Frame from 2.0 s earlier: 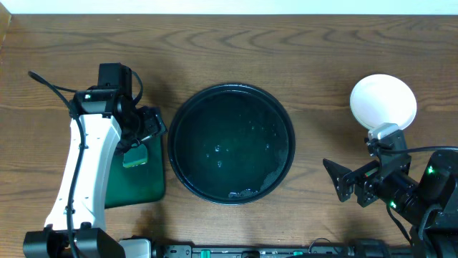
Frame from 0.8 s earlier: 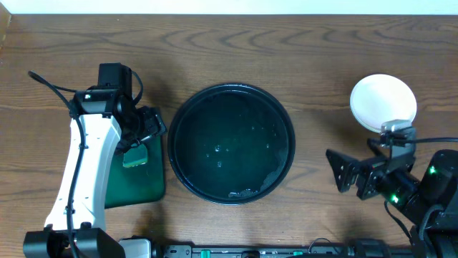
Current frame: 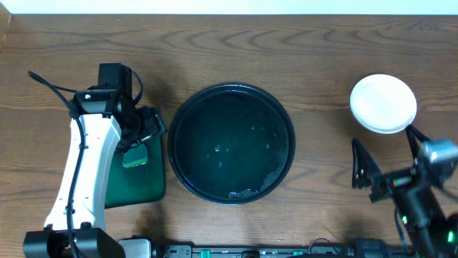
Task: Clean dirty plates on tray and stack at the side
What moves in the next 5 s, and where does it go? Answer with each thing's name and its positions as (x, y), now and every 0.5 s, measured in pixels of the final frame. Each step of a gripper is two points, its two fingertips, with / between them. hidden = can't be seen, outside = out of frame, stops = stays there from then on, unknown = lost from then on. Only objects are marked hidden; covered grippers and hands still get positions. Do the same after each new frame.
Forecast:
robot's left gripper: (131, 144)/(159, 130) (131, 144)/(159, 130) (131, 144)/(159, 130) (131, 144)/(159, 130) (131, 144)/(159, 130) (131, 144)/(159, 130) (131, 144)/(159, 130) (131, 144)/(159, 130) (114, 114)/(146, 107) (104, 56)/(144, 53) (63, 63)/(115, 60)
robot's right gripper: (355, 140)/(406, 129) (347, 139)/(390, 129) (342, 142)/(382, 134) (335, 144)/(371, 141) (331, 148)/(367, 146) stops

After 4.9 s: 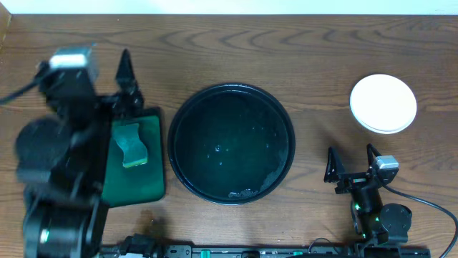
robot's left gripper: (74, 56)/(123, 53) (46, 122)/(101, 118) (78, 146)/(122, 141) (91, 140)/(131, 135) (101, 138)/(138, 134) (104, 138)/(141, 134) (121, 147)/(153, 143) (125, 149)/(157, 146) stops

